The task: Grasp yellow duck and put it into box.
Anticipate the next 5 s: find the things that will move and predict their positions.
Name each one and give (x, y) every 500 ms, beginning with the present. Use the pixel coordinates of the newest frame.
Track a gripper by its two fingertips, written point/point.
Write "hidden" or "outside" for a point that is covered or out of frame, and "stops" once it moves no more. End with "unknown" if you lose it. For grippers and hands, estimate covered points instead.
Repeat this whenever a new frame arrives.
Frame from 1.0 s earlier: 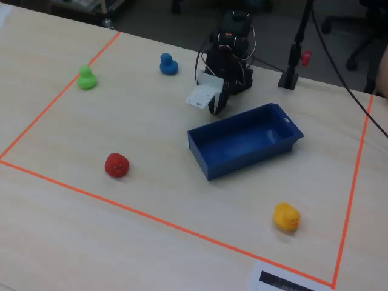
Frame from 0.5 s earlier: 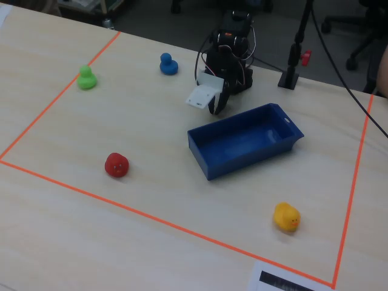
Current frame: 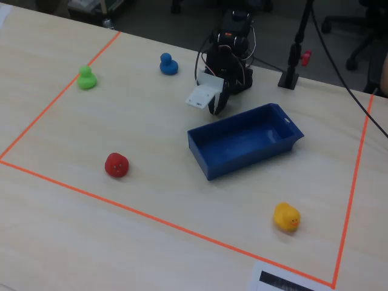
gripper: (213, 115)/(213, 115) (213, 115)/(213, 115) (213, 115)/(213, 115) (213, 115)/(213, 115) (212, 109)/(212, 109) (215, 103)/(221, 104) (236, 139)/(261, 138) (257, 149)/(285, 148) (269, 172)/(296, 169) (271, 199)/(298, 195) (275, 212)/(302, 207)

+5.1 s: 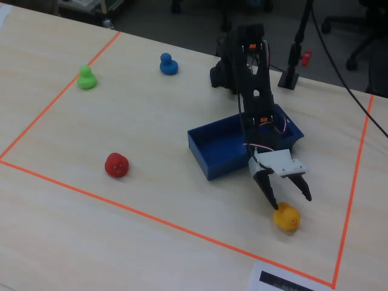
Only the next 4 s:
yellow rubber duck: (287, 217) (287, 217) (287, 217) (284, 209) (245, 149) (220, 103) (232, 104) (249, 114) (254, 124)
gripper: (277, 212)/(305, 208) (284, 219)/(312, 214) (287, 228)/(305, 225) (287, 227)/(291, 226) (254, 153)/(258, 153) (206, 108)/(209, 108) (213, 121)/(215, 122) (240, 124)/(243, 126) (241, 126)/(258, 134)

